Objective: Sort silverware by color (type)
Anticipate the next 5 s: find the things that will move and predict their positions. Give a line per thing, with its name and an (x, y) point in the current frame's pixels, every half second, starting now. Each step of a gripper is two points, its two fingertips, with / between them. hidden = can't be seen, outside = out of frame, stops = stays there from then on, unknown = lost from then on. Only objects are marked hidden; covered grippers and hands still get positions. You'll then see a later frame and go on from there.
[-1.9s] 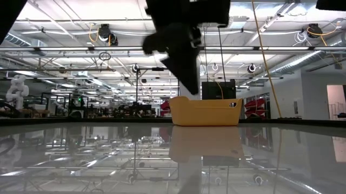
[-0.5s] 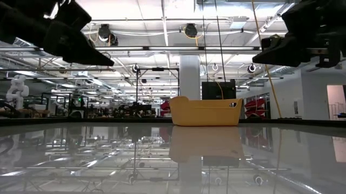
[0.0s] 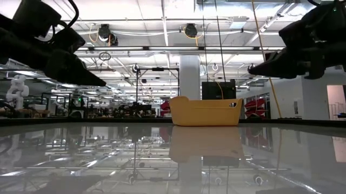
robot's left gripper: (106, 83)/(106, 83) (106, 83)/(105, 83) (97, 94)/(96, 94) (90, 91)/(89, 91) (90, 84)/(89, 84) (90, 84)/(89, 84) (90, 83)/(90, 83) (89, 62)/(89, 62) (82, 44)/(81, 44) (80, 42)/(79, 42) (79, 42)/(77, 41)
robot's right gripper: (246, 75)/(246, 75) (249, 79)/(249, 79) (247, 79)/(247, 79) (249, 85)/(249, 85) (253, 75)/(253, 75) (259, 62)/(259, 62) (267, 60)/(267, 60) (274, 62)/(274, 62) (277, 62)/(277, 62) (277, 61)/(277, 61) (275, 61)/(275, 61)

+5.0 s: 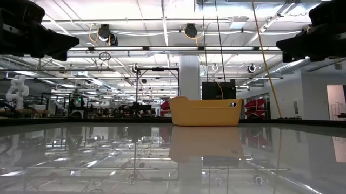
robot's left gripper: (79, 42)/(77, 41) (80, 43)/(78, 42) (82, 52)/(81, 51) (78, 36)/(76, 35) (80, 45)/(78, 44) stops

